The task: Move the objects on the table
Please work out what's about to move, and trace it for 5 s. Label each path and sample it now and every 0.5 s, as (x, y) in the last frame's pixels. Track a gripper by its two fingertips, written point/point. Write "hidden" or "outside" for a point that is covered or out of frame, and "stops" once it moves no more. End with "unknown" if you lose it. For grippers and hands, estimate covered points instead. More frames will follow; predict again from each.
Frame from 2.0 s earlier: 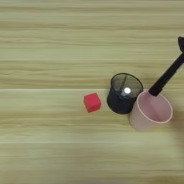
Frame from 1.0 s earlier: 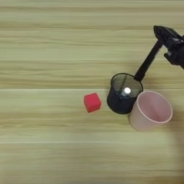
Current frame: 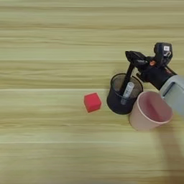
black marker: (127, 78) (122, 80) stops
black robot gripper: (125, 52)/(129, 51) (121, 52)/(130, 52) (119, 50)/(134, 50) (118, 47)/(139, 44) (116, 52)/(141, 44) (115, 65)/(141, 52) (116, 89)/(138, 62) (106, 114)/(126, 84) (94, 134)/(115, 105) (93, 142)/(114, 113) (96, 140)/(116, 115)

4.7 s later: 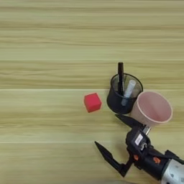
pink cup: (150, 111) (151, 110) (156, 106) (162, 102) (166, 98) (168, 95) stops
black robot gripper: (95, 141)/(115, 115) (96, 140)/(116, 116) (104, 135)/(125, 113) (113, 130)/(134, 110) (119, 125)/(141, 107) (121, 120)/(144, 103) (117, 123)/(139, 106) (106, 133)/(128, 113) (89, 140)/(109, 117) (85, 134)/(105, 113) (84, 124)/(105, 107)

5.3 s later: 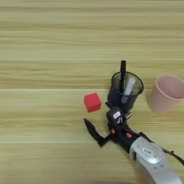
red cube: (93, 103) (93, 103) (93, 103) (93, 103) (93, 103) (93, 103) (90, 106) (89, 101) (100, 87) (127, 68) (167, 57)
black robot gripper: (84, 118)/(105, 103) (79, 112)/(100, 97) (76, 107)/(97, 93) (79, 104)/(96, 93) (81, 101)/(94, 93) (81, 102)/(93, 94) (77, 104)/(89, 96) (75, 99)/(87, 90) (84, 84)/(97, 75) (108, 63)/(124, 56) (151, 49)/(165, 42)

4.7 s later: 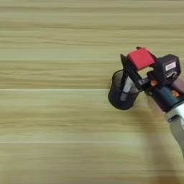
red cube: (141, 60) (183, 55) hidden hidden hidden hidden hidden hidden hidden hidden hidden
black robot gripper: (121, 54)/(137, 47) (171, 45)/(183, 38) outside outside outside outside outside (174, 97)/(183, 89) (173, 96)/(183, 85) (175, 92)/(183, 78) (183, 80)/(183, 67)

